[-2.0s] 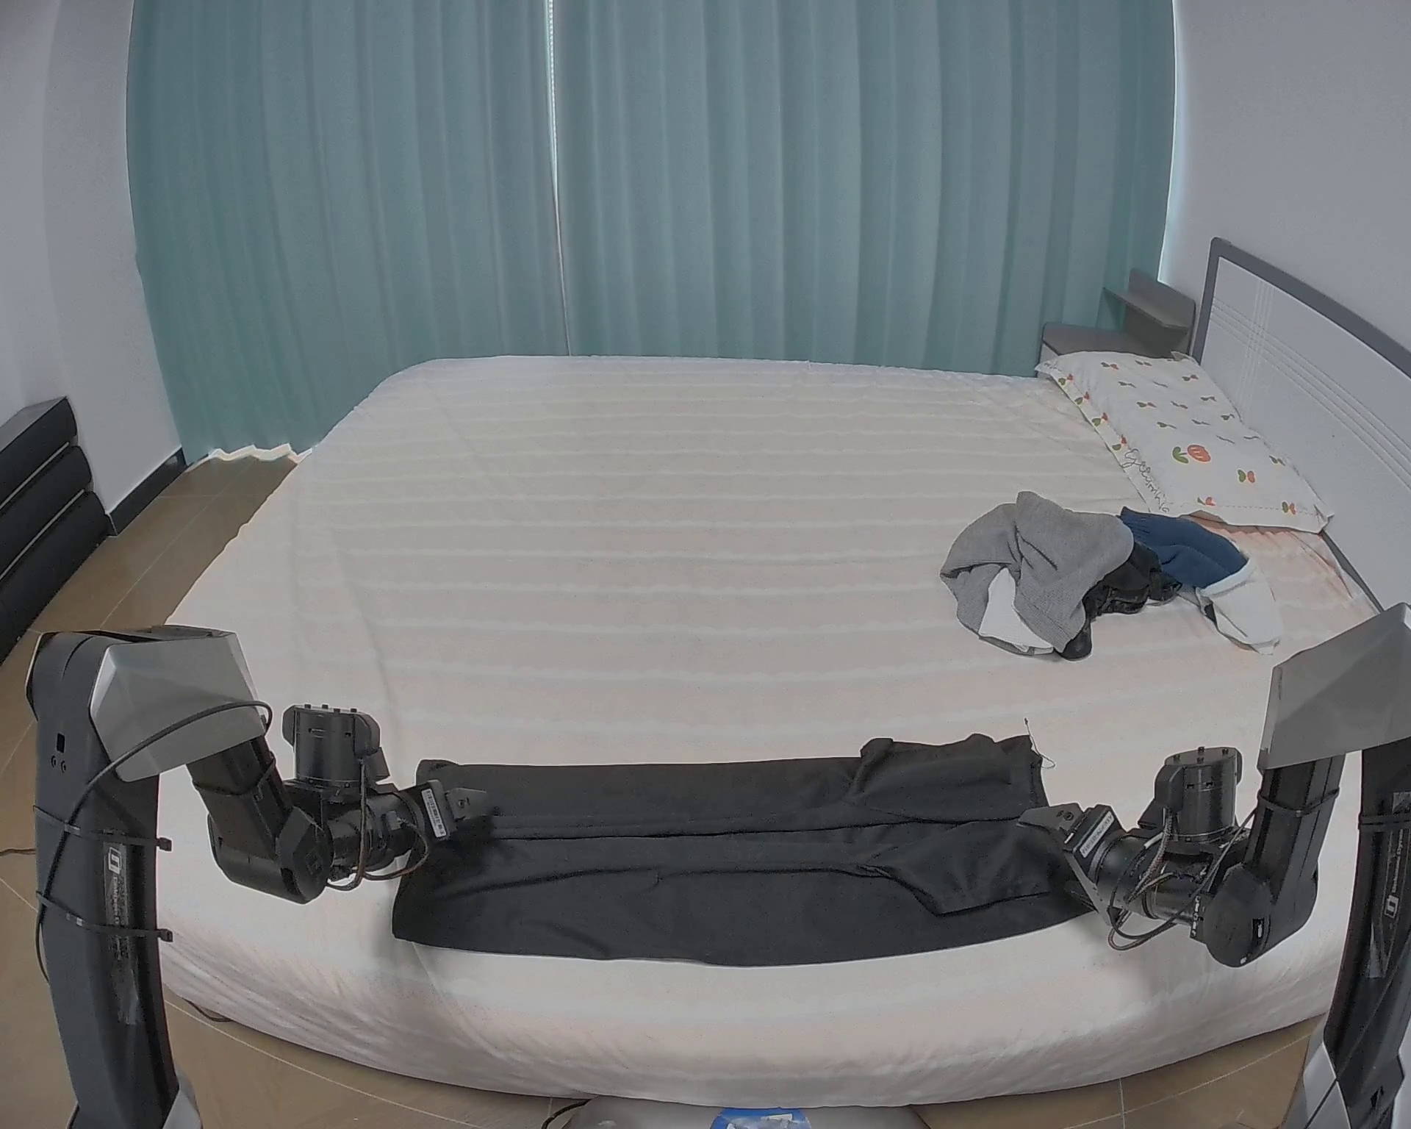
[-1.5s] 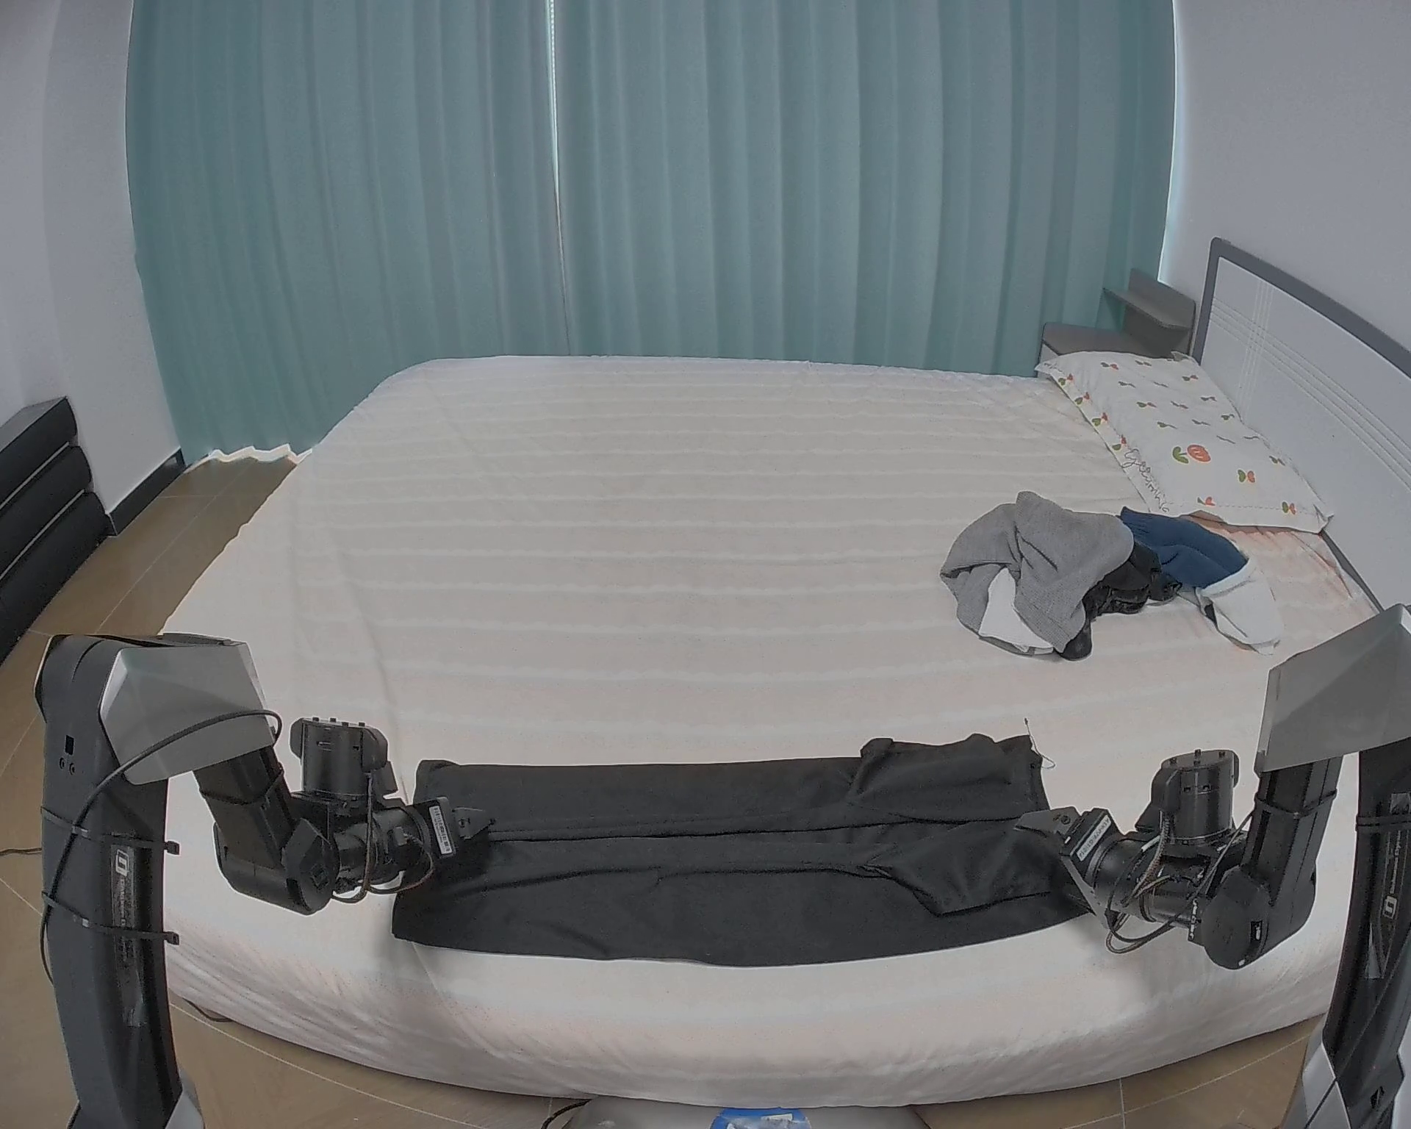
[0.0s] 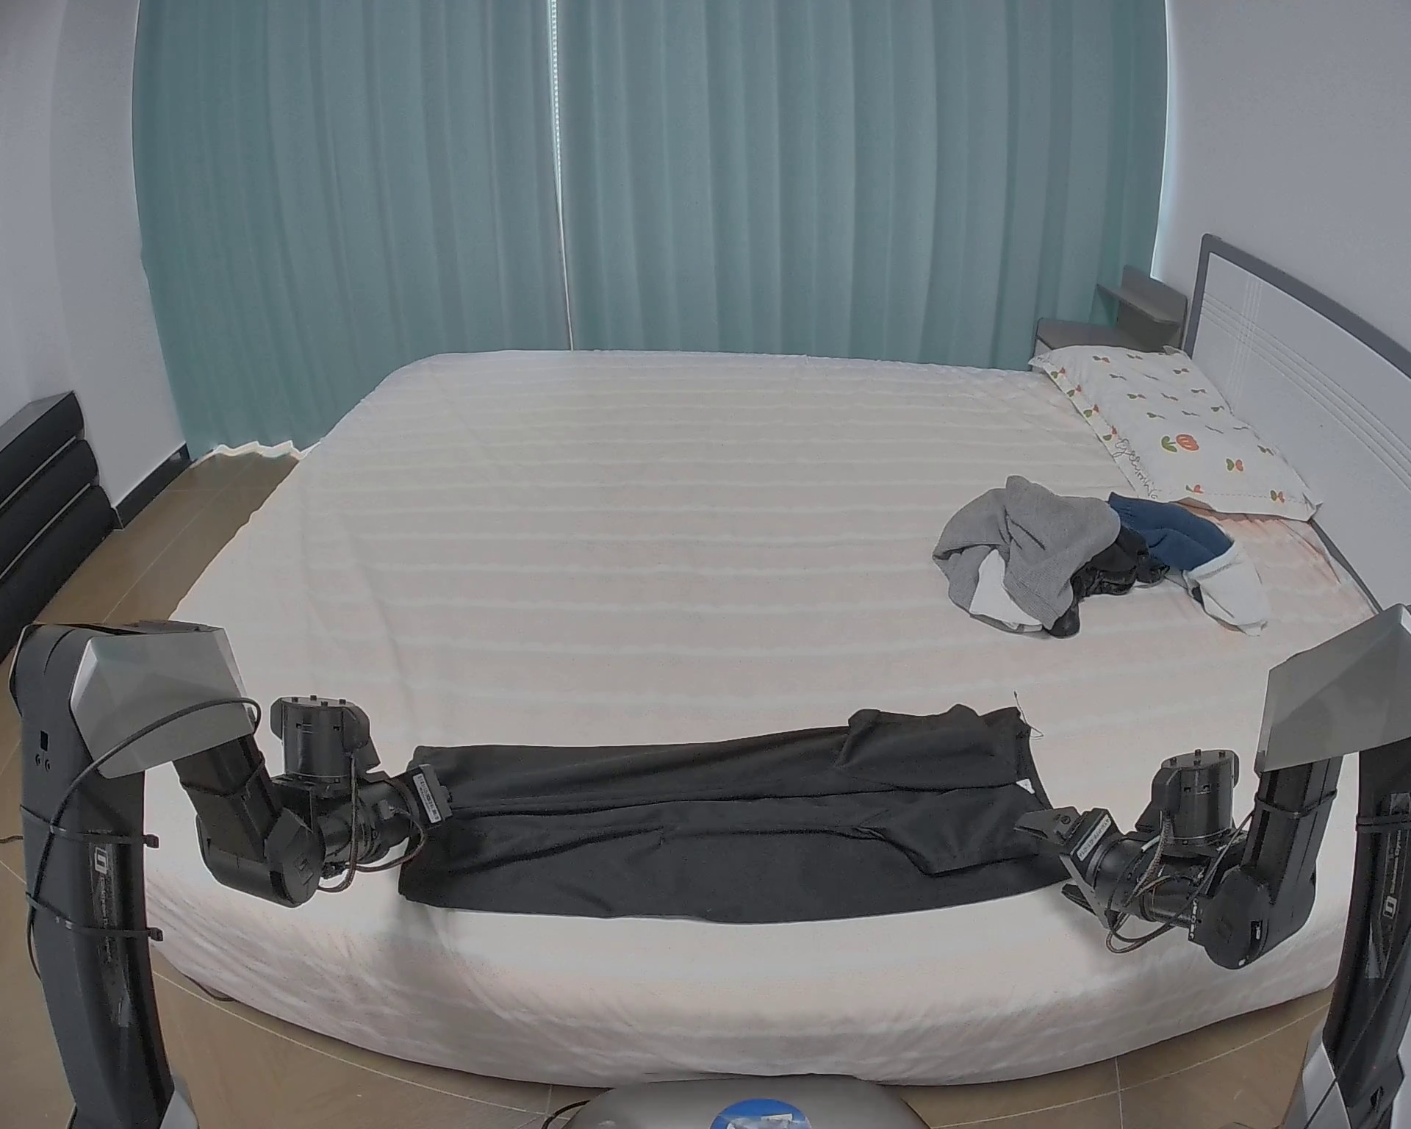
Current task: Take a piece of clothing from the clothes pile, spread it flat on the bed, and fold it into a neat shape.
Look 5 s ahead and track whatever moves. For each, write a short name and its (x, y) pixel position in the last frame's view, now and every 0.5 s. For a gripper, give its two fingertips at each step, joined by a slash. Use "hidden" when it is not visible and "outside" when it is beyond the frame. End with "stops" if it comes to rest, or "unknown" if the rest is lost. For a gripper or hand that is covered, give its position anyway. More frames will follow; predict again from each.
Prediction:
black trousers: (739, 820) (739, 820) (740, 819) (744, 818) (745, 819) (721, 822) (696, 830) stops
robot's left gripper: (437, 796)/(443, 794) (448, 788)/(453, 785) (470, 763)/(476, 759) (498, 758)/(504, 755) (549, 750)/(556, 746) (649, 734)/(657, 730) (717, 749)/(725, 745) (765, 734)/(772, 730) (737, 762)/(822, 695) (698, 721)/(775, 638) (592, 755)/(659, 666)

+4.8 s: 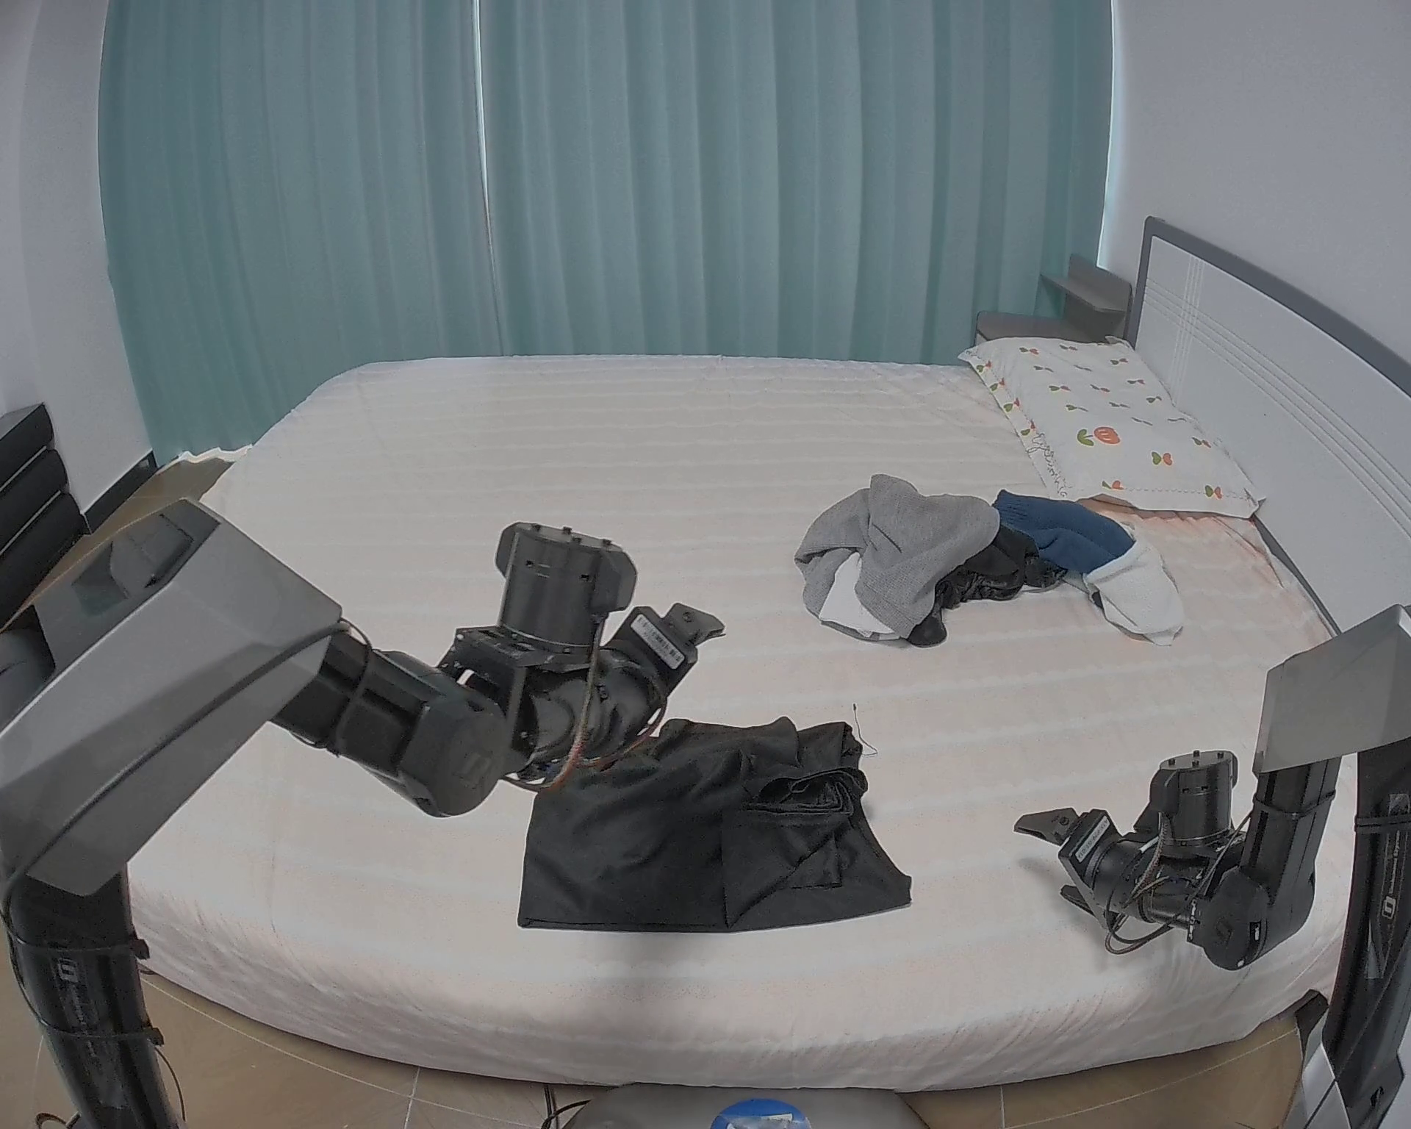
black trousers: (705, 831) (705, 831) (764, 829) (823, 826) (862, 827) (873, 833) stops
robot's left gripper: (644, 721)/(716, 632) (524, 796)/(574, 704) (486, 827)/(519, 728) (485, 835)/(519, 738) stops
robot's right gripper: (1023, 815)/(1066, 880) (1024, 815)/(1066, 880) (1021, 804)/(1064, 869) (935, 807)/(1008, 854) (909, 777)/(998, 810) (909, 790)/(1005, 810) (923, 821)/(1021, 828) (1013, 861)/(1103, 867) (1055, 830)/(1133, 851) (995, 816)/(1070, 845) (1047, 859)/(1051, 860)

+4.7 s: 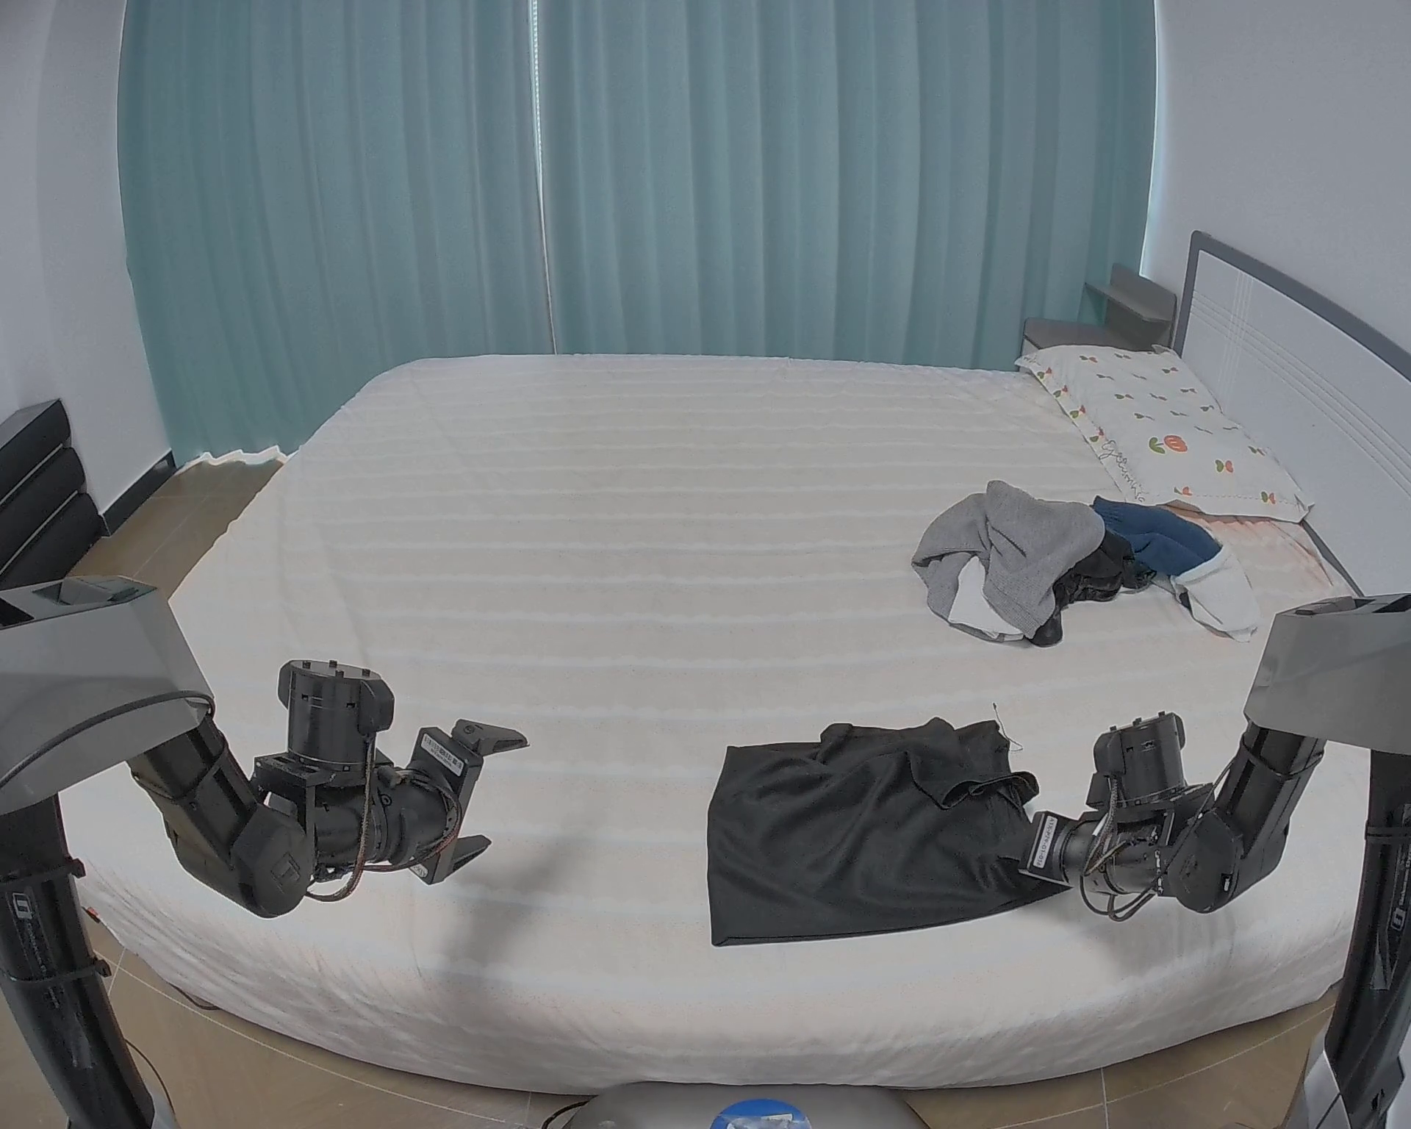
black trousers: (878, 836) (880, 836) (883, 836) (884, 836) (884, 836) (884, 836) (884, 836) (884, 836) (884, 836) (861, 836) (838, 836)
robot's right gripper: (1006, 836)/(1051, 850) (1053, 863)/(1057, 864) (1019, 787)/(1092, 816) (924, 783)/(1002, 814) (894, 766)/(971, 798) (954, 695)/(1020, 736) (958, 685)/(1018, 729) (1007, 710)/(1011, 712) (1023, 710)/(1027, 713) (1010, 693)/(1061, 748) (1033, 731)/(1077, 794)

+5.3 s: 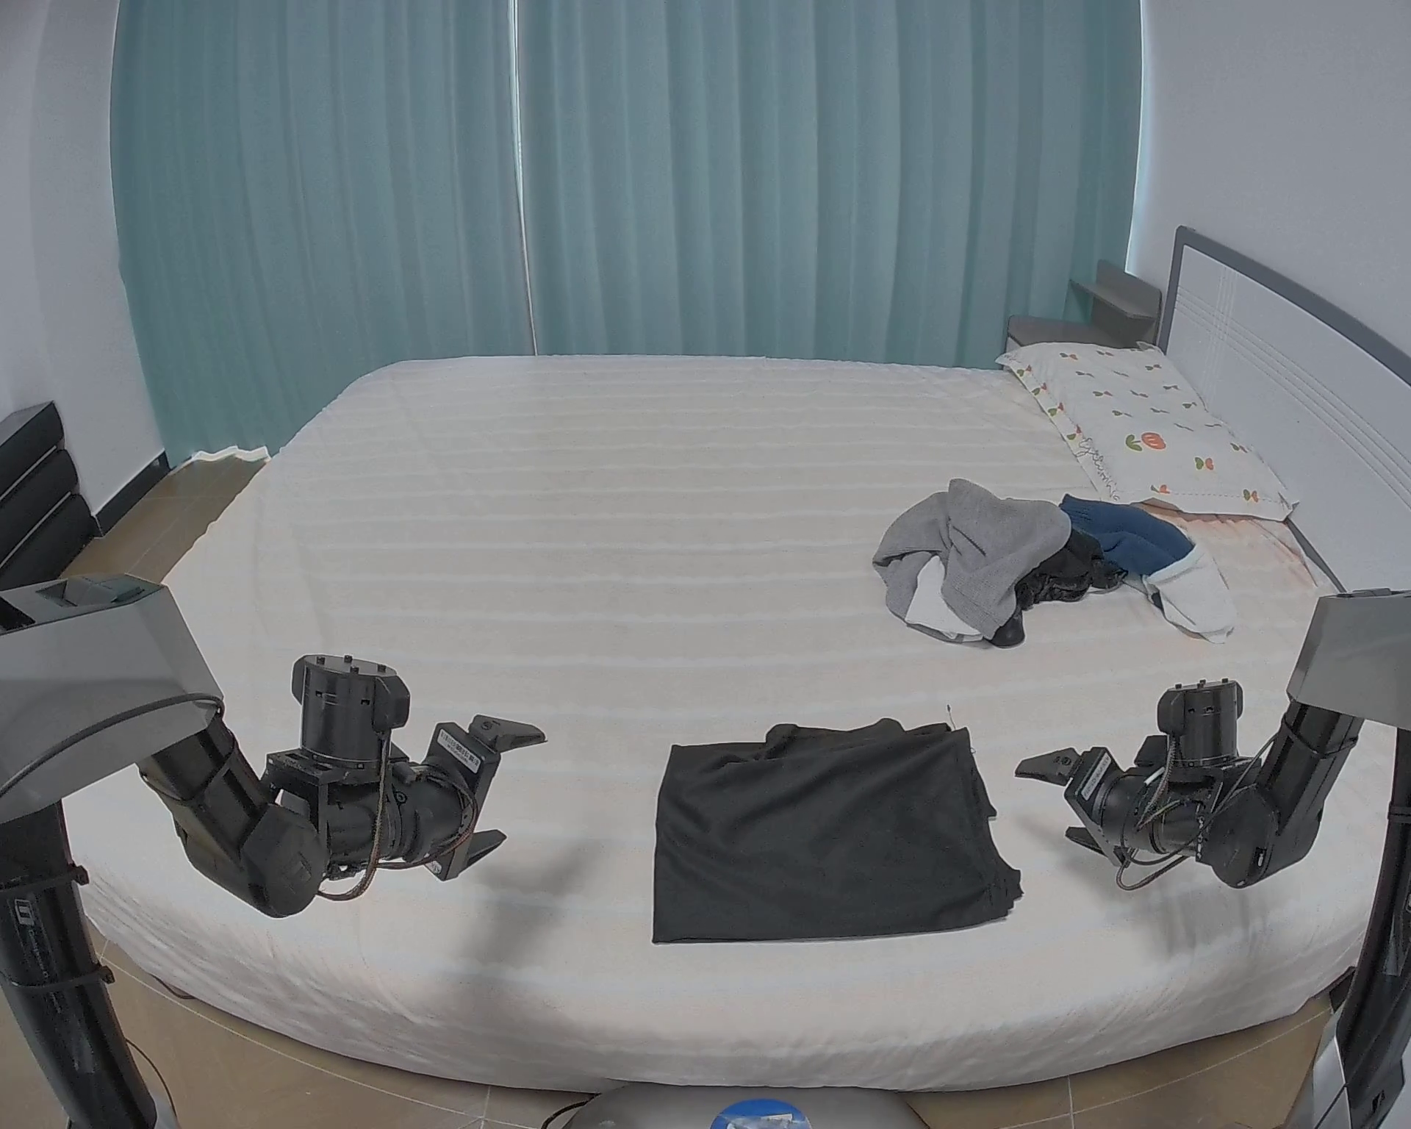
black trousers: (825, 836) (799, 847) stops
robot's left gripper: (503, 834)/(540, 738) (527, 775)/(589, 702) (603, 769)/(678, 716) (615, 783)/(692, 738) (647, 765)/(652, 763) (620, 756)/(625, 753) (619, 759)/(624, 756) (616, 763)/(620, 761) (585, 782)/(653, 736) (567, 786)/(632, 723) (554, 780)/(616, 712)
robot's right gripper: (1024, 759)/(1071, 821) (978, 802)/(1033, 851) (954, 830)/(1013, 872) (949, 838)/(1009, 878) (937, 841)/(999, 879) (931, 841)/(995, 876) (931, 864)/(990, 880) (978, 893)/(982, 894) (943, 848)/(1009, 862) (917, 731)/(986, 758) (878, 711)/(942, 747)

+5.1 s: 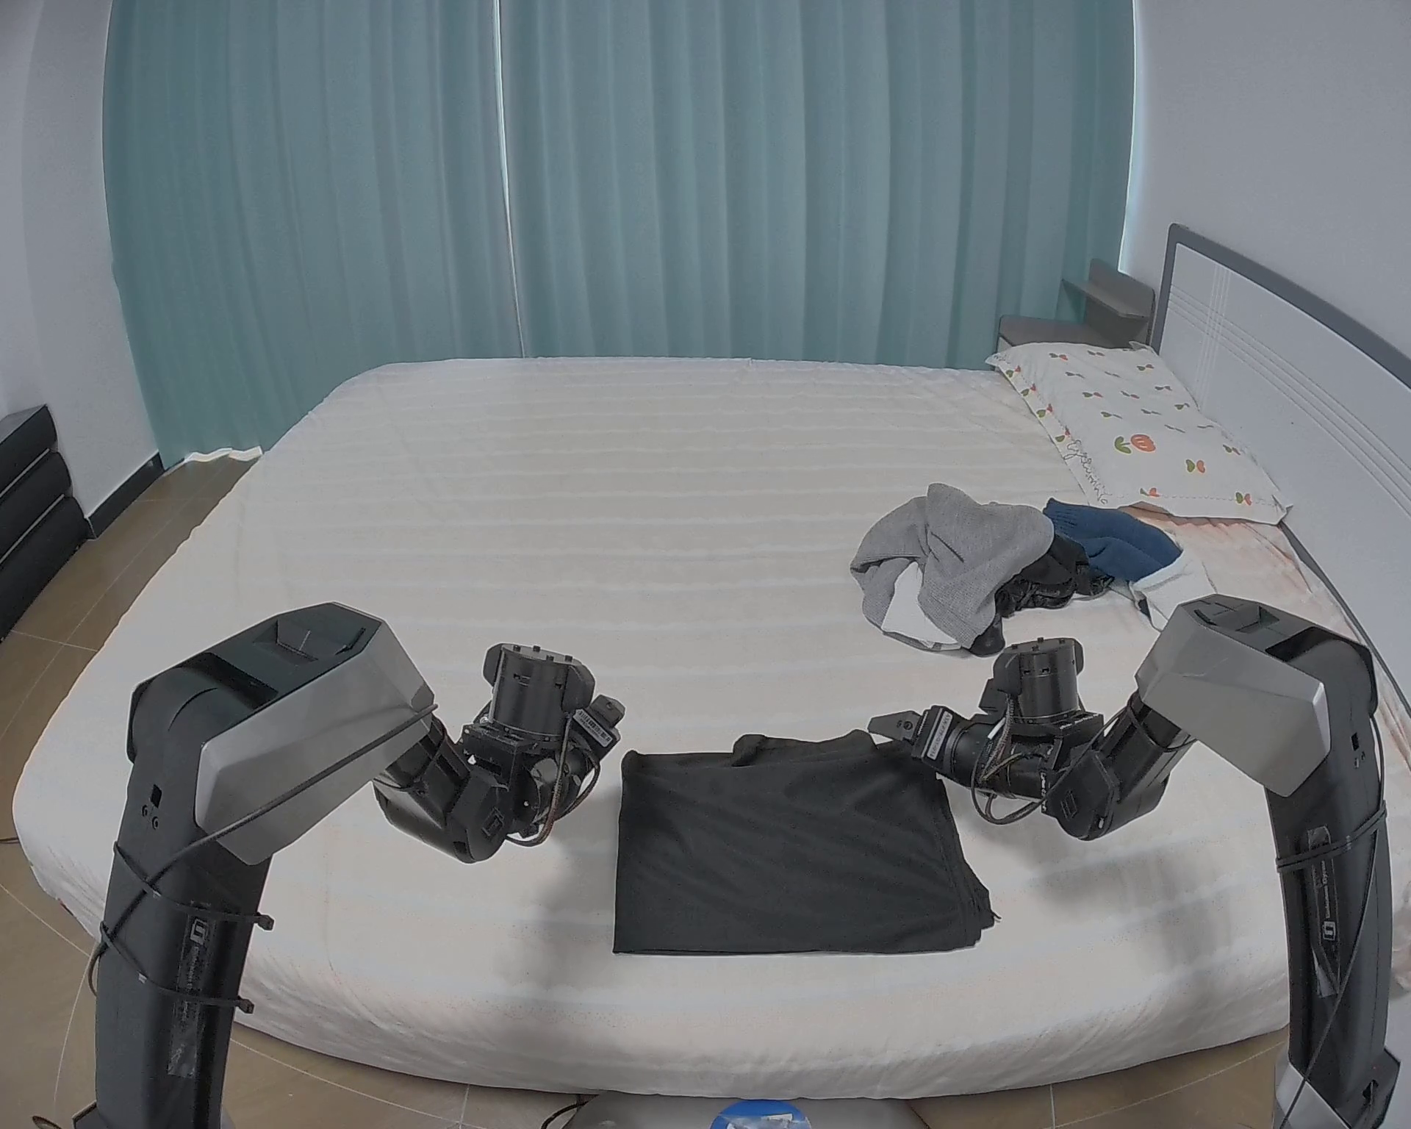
robot's left gripper: (554, 779)/(616, 711) (554, 778)/(616, 710) (553, 778)/(616, 710) (563, 773)/(625, 706) (580, 784)/(653, 728) (605, 778)/(667, 734) (629, 759)/(634, 757) (619, 755)/(623, 752) (615, 756)/(619, 753) (616, 813)/(621, 811) (589, 825)/(673, 789)
robot's right gripper: (876, 715)/(940, 751) (886, 722)/(915, 737) (919, 709)/(923, 711) (937, 714)/(940, 716) (935, 720)/(938, 722) (937, 719)/(940, 721) (939, 719)/(942, 721) (929, 708)/(960, 729) (949, 760)/(1013, 797) (970, 821)/(1032, 856) (969, 832)/(1028, 871)

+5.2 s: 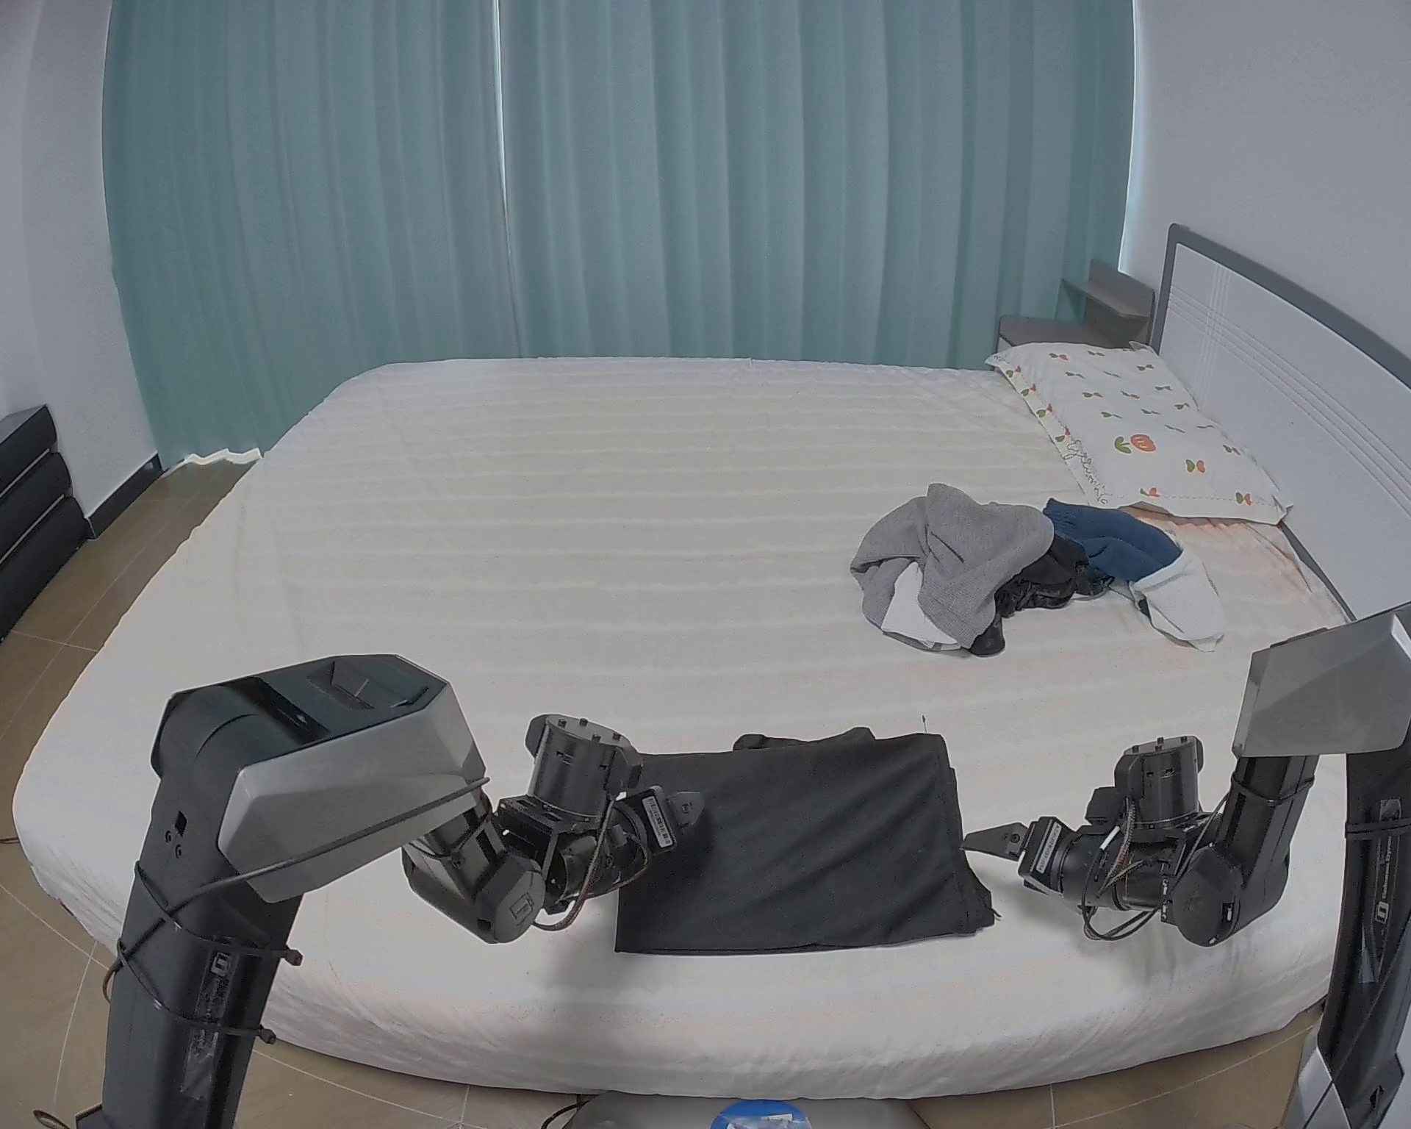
black trousers: (796, 847) (796, 847) (795, 847) (794, 847) (794, 848) (791, 849) (779, 852) (780, 859) (782, 868) stops
robot's left gripper: (608, 832)/(695, 801) (625, 842)/(715, 816) (647, 830)/(653, 828) (634, 828)/(640, 826) (630, 819)/(637, 817) (620, 815)/(627, 812) (603, 822)/(610, 819) (599, 839)/(605, 836) (579, 856)/(626, 839) (573, 829)/(661, 787) (615, 809)/(632, 801)

